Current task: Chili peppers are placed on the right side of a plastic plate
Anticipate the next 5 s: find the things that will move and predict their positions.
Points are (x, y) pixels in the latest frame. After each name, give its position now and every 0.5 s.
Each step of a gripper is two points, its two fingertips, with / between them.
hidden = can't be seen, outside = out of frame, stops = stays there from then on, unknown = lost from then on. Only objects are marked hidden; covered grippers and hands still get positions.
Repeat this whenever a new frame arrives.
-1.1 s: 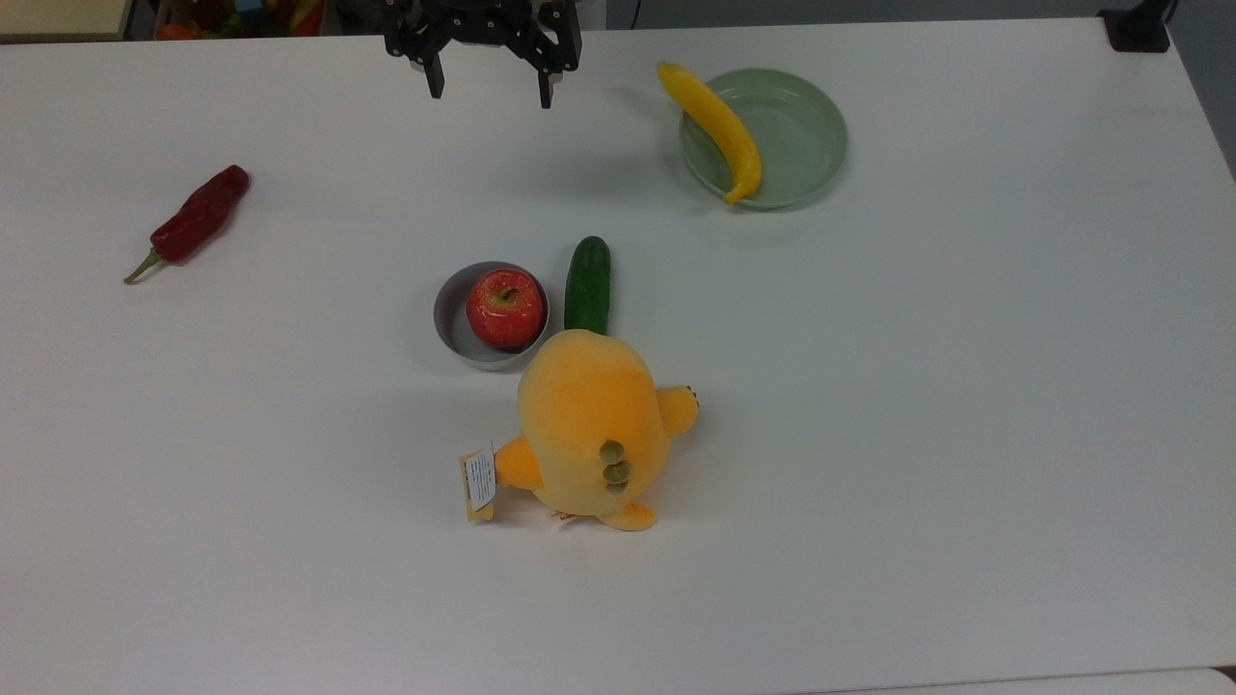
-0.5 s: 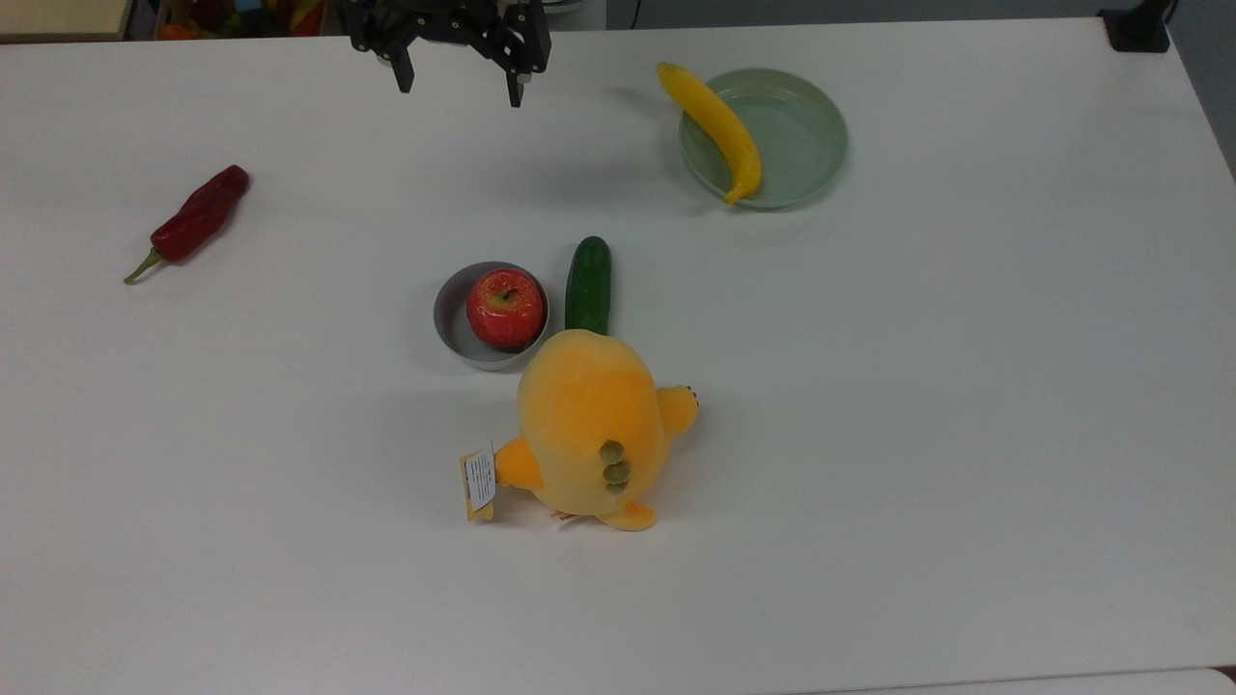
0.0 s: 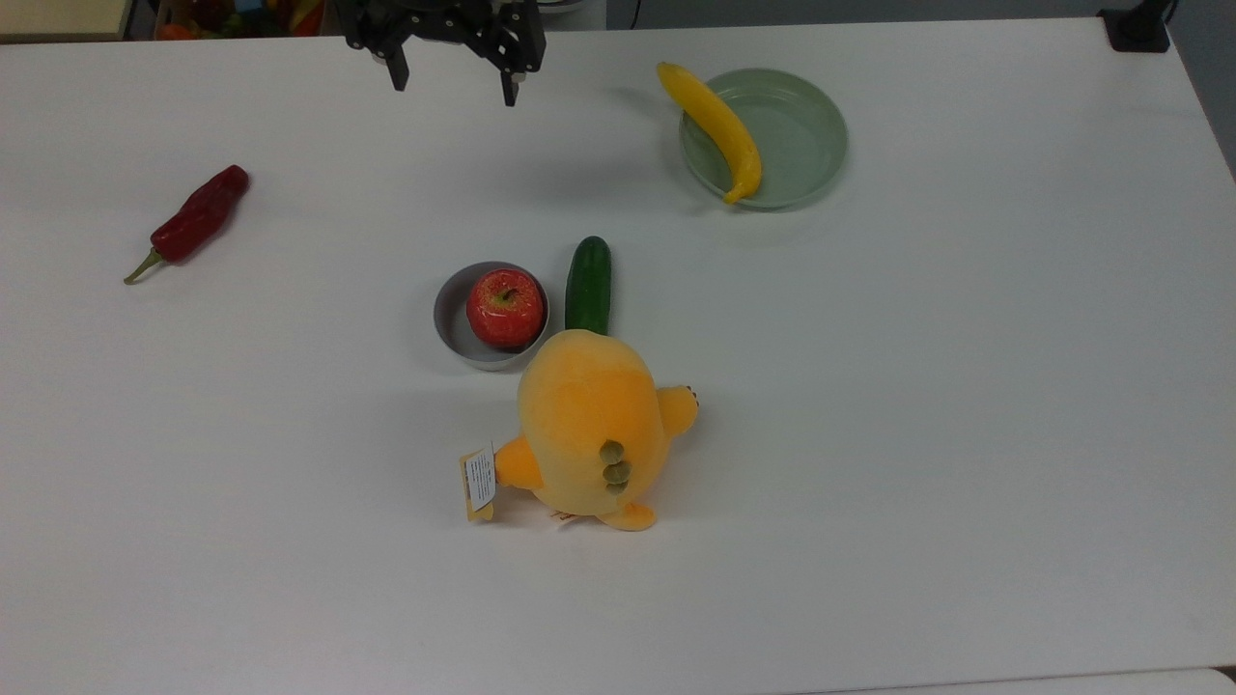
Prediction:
red chili pepper: (195, 218) (195, 218) (195, 218) (195, 218) (195, 218) (193, 217) (191, 216) (229, 223) (370, 203) (518, 151) (602, 120)
black two-finger robot gripper: (400, 89)/(510, 104) (299, 81)/(403, 110) (158, 102)/(240, 148) (120, 140)/(195, 188) (140, 177)/(203, 223) (167, 204)/(212, 241) (180, 218)/(207, 244) (216, 227)/(246, 252) (352, 212)/(389, 226) (498, 159)/(539, 166) (580, 132)/(622, 136)

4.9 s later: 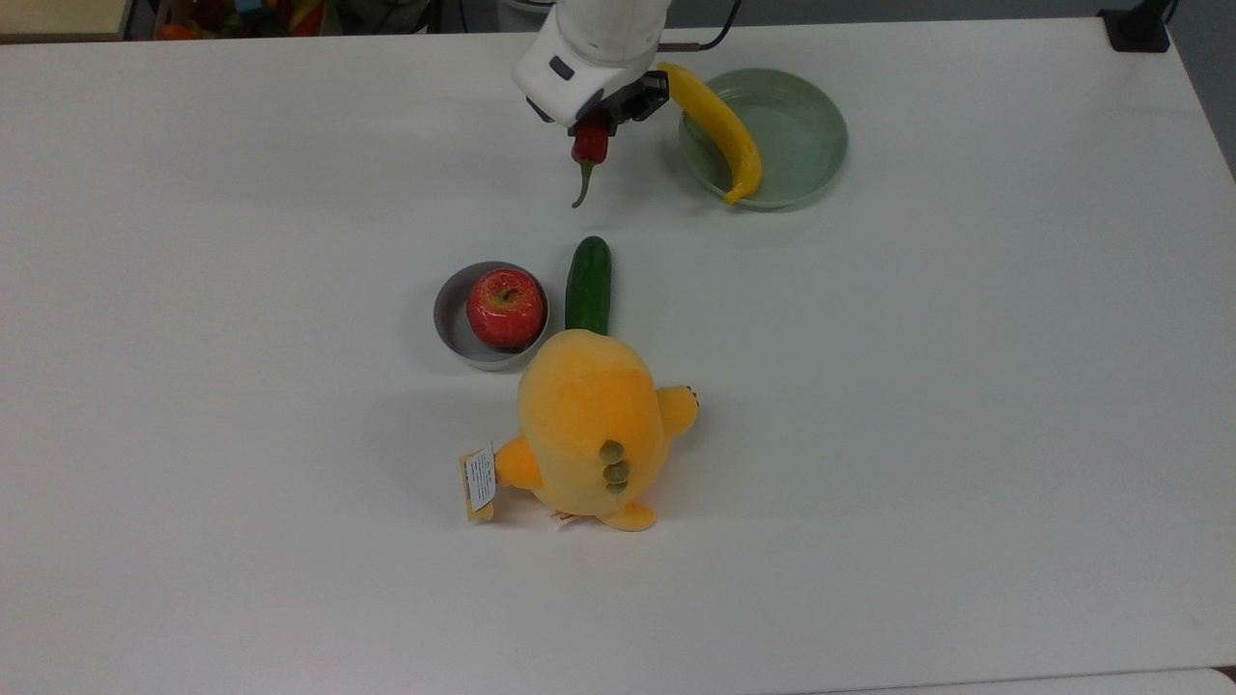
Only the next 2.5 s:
red chili pepper: (597, 120) (622, 120) (633, 126) (637, 150) stops
black two-finger robot gripper: (574, 131)/(616, 135) (600, 135)/(643, 137) (610, 143)/(667, 144) (604, 151)/(688, 151) (576, 155)/(667, 161) (510, 151)/(612, 174)

